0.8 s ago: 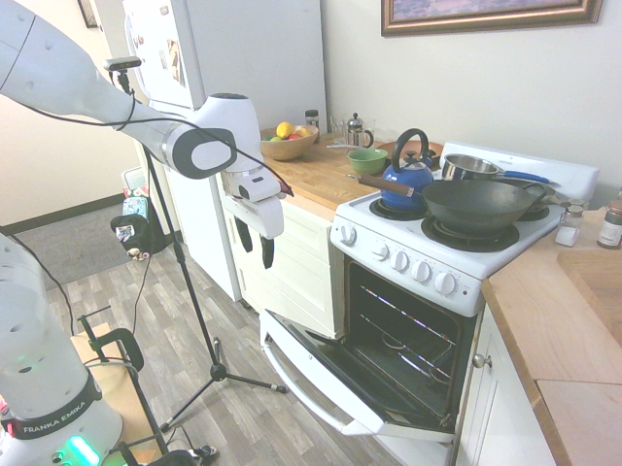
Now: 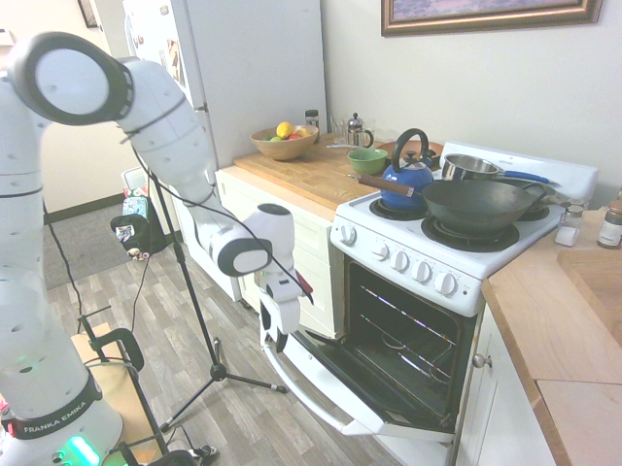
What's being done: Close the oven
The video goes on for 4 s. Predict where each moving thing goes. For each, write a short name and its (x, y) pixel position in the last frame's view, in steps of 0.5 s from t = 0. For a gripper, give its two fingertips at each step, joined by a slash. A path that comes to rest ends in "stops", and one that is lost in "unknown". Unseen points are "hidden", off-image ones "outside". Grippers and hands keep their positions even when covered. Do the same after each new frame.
white oven door: (354, 380) (354, 380) (355, 379) (367, 366) (374, 357) stops
gripper: (282, 353)/(270, 332) (302, 383)/(287, 362) (307, 388)/(290, 369) (314, 320)/(295, 306) (305, 267)/(286, 256) (267, 255)/(247, 244) (281, 290)/(263, 280) (321, 303)/(306, 290) (328, 312)/(315, 298)

